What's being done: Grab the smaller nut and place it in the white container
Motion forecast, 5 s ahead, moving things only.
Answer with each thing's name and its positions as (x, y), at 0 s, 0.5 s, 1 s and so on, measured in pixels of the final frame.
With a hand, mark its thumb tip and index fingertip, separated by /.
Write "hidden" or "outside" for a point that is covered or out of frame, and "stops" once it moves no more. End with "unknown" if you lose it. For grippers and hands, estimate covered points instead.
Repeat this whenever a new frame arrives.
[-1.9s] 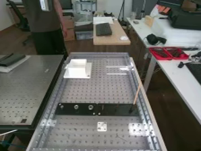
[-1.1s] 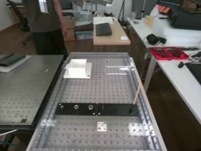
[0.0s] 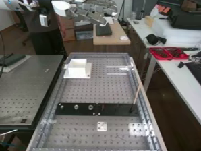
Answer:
five-fingered robot hand: (79, 24)/(86, 21) (72, 37)/(79, 33) (62, 60)/(69, 57) (62, 79)/(67, 76) (61, 94)/(65, 91) (60, 105)/(64, 102) (61, 107)/(64, 104) (61, 108)/(64, 105) stops
human hand, gloved on the left: outside outside (33, 8)/(37, 5) (32, 17)/(36, 15) (33, 24)/(36, 22) (34, 30)/(38, 28) (34, 32)/(38, 30) (35, 33)/(38, 32) stops
human hand, bare on the right: (65, 35)/(64, 38) (58, 35)/(57, 39) outside (50, 35)/(51, 40) stops

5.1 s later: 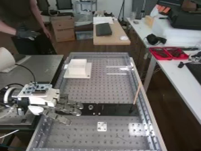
five-fingered robot hand: (60, 109)/(64, 106) (60, 109)/(64, 106) (60, 108)/(64, 106) (60, 108)/(64, 106) (60, 108)/(63, 106) (60, 108)/(63, 106) (61, 108)/(64, 106) (61, 108)/(64, 106) (62, 107)/(65, 105) (65, 96)/(68, 95) (72, 77)/(75, 75)
human hand, gloved on the left: (35, 35)/(39, 34) (35, 35)/(39, 34) (35, 35)/(39, 34) (35, 35)/(39, 34) (35, 35)/(39, 34) (35, 35)/(39, 35) (36, 35)/(39, 34) (36, 35)/(40, 34) (36, 34)/(40, 33) (38, 27)/(42, 26) (43, 21)/(47, 20)

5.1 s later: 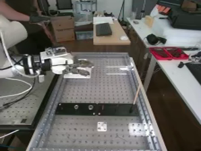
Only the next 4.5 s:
five-fingered robot hand: (75, 71)/(78, 70) (77, 62)/(80, 62) (79, 60)/(81, 59) (80, 61)/(84, 60) (83, 56)/(89, 54) (87, 47)/(94, 44) (86, 45)/(94, 43) (86, 44)/(95, 43) (87, 43)/(96, 41) (88, 41)/(97, 39)
human hand, gloved on the left: (45, 19)/(48, 18) (50, 18)/(53, 16) (51, 16)/(55, 15) (52, 16)/(56, 14) (52, 15)/(57, 13) outside outside outside outside outside
human hand, bare on the right: (51, 37)/(52, 41) (51, 37)/(52, 41) (53, 37)/(54, 42) (55, 36)/(56, 41) (62, 28)/(62, 32) (74, 19)/(72, 22) (82, 21)/(81, 25) (91, 24)/(90, 28) (96, 26)/(95, 30) outside

